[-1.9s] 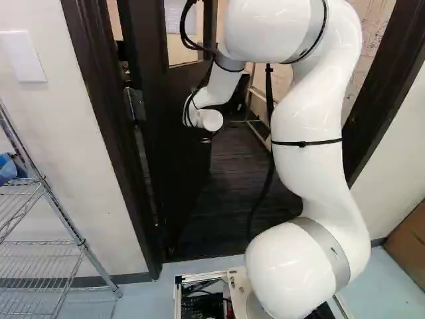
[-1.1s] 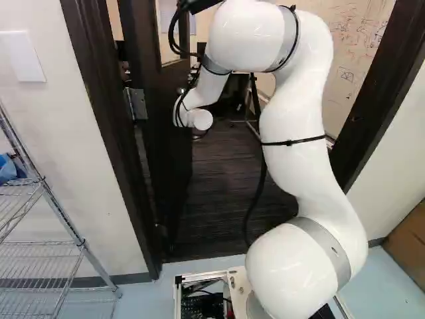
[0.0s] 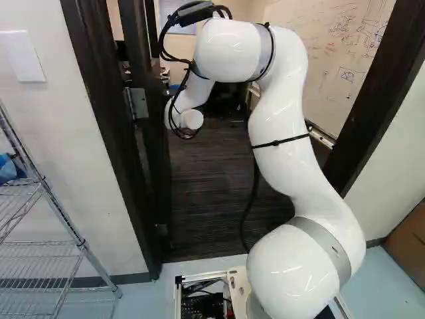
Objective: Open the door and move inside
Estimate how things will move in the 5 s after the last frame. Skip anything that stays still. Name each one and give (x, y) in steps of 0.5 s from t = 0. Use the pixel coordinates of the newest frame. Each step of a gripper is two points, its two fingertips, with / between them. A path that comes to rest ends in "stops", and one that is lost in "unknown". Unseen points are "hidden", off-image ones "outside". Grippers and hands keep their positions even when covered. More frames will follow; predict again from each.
robot's right gripper: (162, 113)/(184, 111) (159, 113)/(181, 110) (163, 113)/(185, 110) (172, 113)/(193, 111) (180, 114)/(202, 112) (189, 114)/(210, 113) (195, 116)/(217, 114) (200, 120)/(222, 116) (205, 124)/(227, 119) (208, 126)/(231, 120) (209, 127)/(233, 122)

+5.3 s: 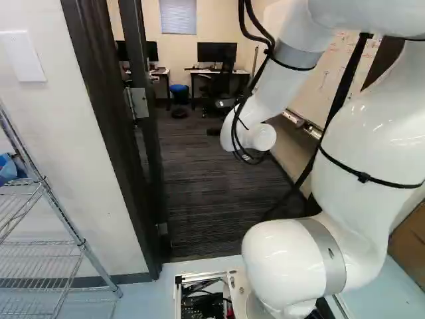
dark brown door with window: (145, 116) (145, 116) (145, 116) (145, 116) (145, 116) (144, 117) (140, 121) (134, 127) (121, 135) (107, 144) (91, 154)
robot's right gripper: (210, 129)/(235, 125) (214, 135)/(240, 132) (218, 141)/(246, 139) (220, 144)/(248, 143) stops

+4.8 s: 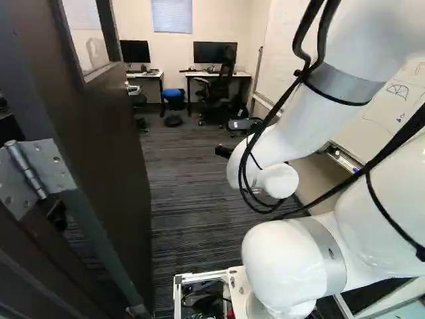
dark brown door with window: (97, 150) (81, 159) (68, 167) (59, 175) (53, 183) (47, 195) (42, 215) (39, 256) (26, 288) hidden hidden

